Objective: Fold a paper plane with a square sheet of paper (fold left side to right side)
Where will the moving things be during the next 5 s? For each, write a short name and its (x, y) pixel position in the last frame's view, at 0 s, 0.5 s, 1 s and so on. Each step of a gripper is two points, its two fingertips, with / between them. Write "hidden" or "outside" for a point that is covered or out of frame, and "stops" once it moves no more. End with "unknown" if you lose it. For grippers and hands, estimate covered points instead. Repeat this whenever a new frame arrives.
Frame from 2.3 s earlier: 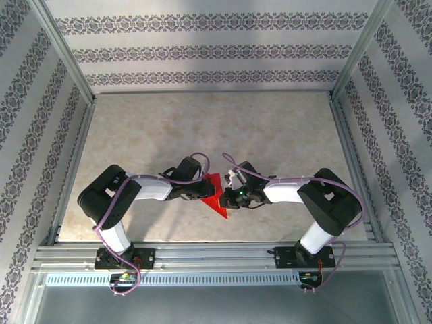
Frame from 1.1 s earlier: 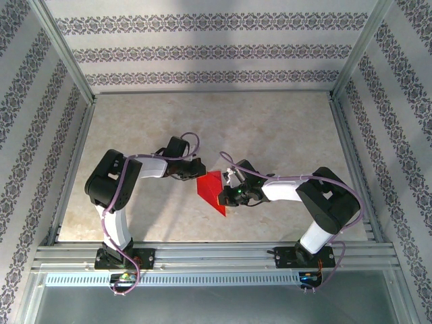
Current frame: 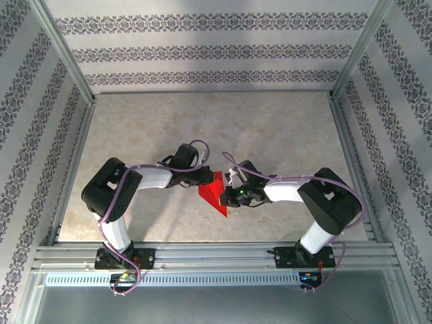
robot's left gripper: (214, 179)/(214, 179) (213, 180)/(214, 180) (213, 180)/(214, 180) (213, 180)/(214, 180) (213, 180)/(214, 180) (213, 180)/(214, 180) (213, 180)/(214, 180) (213, 180)/(214, 180) (213, 180)/(214, 180) (213, 180)/(214, 180) (212, 168)/(216, 168)
robot's right gripper: (221, 204)/(221, 204) (222, 204)/(222, 204) (222, 198)/(222, 198) (215, 195)/(215, 195) (212, 191)/(212, 191) (216, 197)/(216, 197) (223, 206)/(224, 206) (220, 200)/(220, 200) (222, 207)/(222, 207) (230, 216)/(230, 216) (234, 201)/(241, 202)

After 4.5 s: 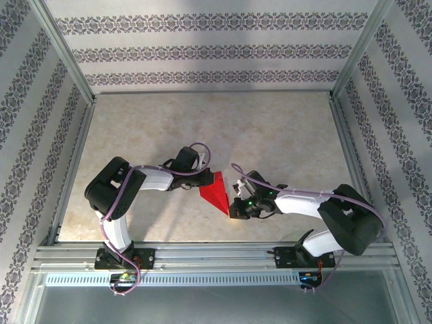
red folded paper: (215, 191) (213, 190) (213, 190) (213, 190) (217, 179) (222, 153) (214, 152) (213, 154) (215, 152) stops
robot's left gripper: (213, 180)/(214, 180) (212, 168)/(216, 168) (186, 166)/(194, 167) (173, 168)/(182, 168) (177, 164)/(187, 164) (198, 156)/(201, 158) (211, 156)/(214, 159) (213, 156)/(214, 157) (212, 156)/(212, 156) (213, 152)/(213, 153) (215, 155)/(216, 155)
robot's right gripper: (229, 216)/(230, 216) (234, 202)/(241, 203) (220, 184)/(227, 184) (218, 185)/(220, 185) (223, 171)/(223, 171) (234, 149)/(234, 149) (227, 154)/(227, 154) (223, 156)/(223, 156) (228, 154)/(229, 153) (234, 165)/(240, 163) (220, 165)/(224, 162)

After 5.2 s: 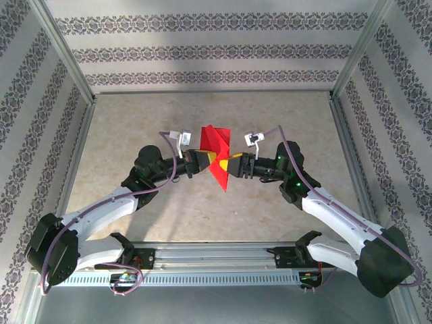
red folded paper: (217, 153) (220, 157) (222, 162) (224, 168) (222, 176) stops
robot's left gripper: (216, 155)/(216, 155) (213, 153)/(216, 155) (177, 152)/(185, 155) (139, 161)/(150, 161) (136, 163)/(147, 163) (137, 164)/(148, 163) (154, 163)/(165, 163) (181, 170)/(191, 168) (199, 178)/(206, 174) (212, 177)/(215, 174) (216, 171)/(216, 171)
robot's right gripper: (220, 163)/(223, 160) (223, 160)/(223, 160) (222, 165)/(222, 165) (224, 169)/(225, 169) (225, 177)/(225, 177) (217, 189)/(225, 181) (221, 180)/(239, 170) (245, 171)/(268, 171) (264, 171)/(279, 182) stops

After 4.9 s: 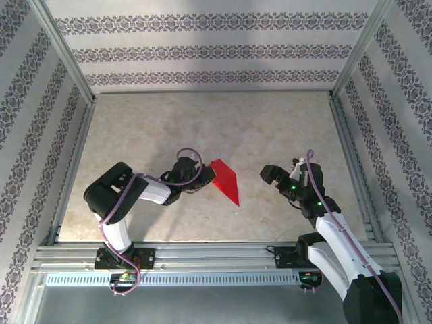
red folded paper: (224, 180) (220, 170) (217, 176) (214, 182) (211, 188) (212, 190) (214, 192) (216, 192) stops
robot's left gripper: (215, 174)/(216, 173) (212, 164)/(213, 164) (201, 169)/(202, 170) (204, 178)/(204, 178) (202, 179)/(203, 180) (199, 181)/(203, 183) (182, 183)/(191, 186) (210, 199)/(219, 208) (215, 201)/(224, 213) (212, 201)/(220, 212) (213, 205)/(217, 209)
robot's right gripper: (262, 171)/(276, 182) (257, 169)/(269, 179) (240, 174)/(249, 177) (219, 178)/(223, 177) (217, 178)/(219, 177) (217, 175)/(217, 176) (221, 181)/(221, 181) (225, 180)/(225, 181) stops

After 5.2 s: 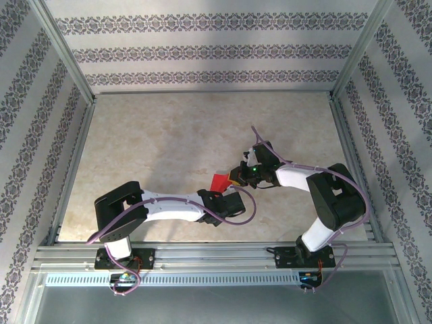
red folded paper: (219, 192) (221, 192) (224, 193) (227, 193) (231, 191) (234, 190) stops
robot's left gripper: (214, 206)/(216, 208) (215, 208)/(215, 208) (219, 208)/(219, 208) (227, 205)/(227, 205) (232, 202)/(232, 202) (234, 201)/(234, 200) (235, 200)/(235, 200) (235, 200)/(235, 200) (234, 200)/(235, 200) (229, 197)/(233, 195) (230, 194)/(235, 192)
robot's right gripper: (229, 179)/(229, 179) (243, 171)/(247, 174) (258, 174)/(265, 179) (256, 180)/(261, 185) (242, 182)/(248, 186) (238, 182)/(244, 187) (237, 184)/(243, 188) stops

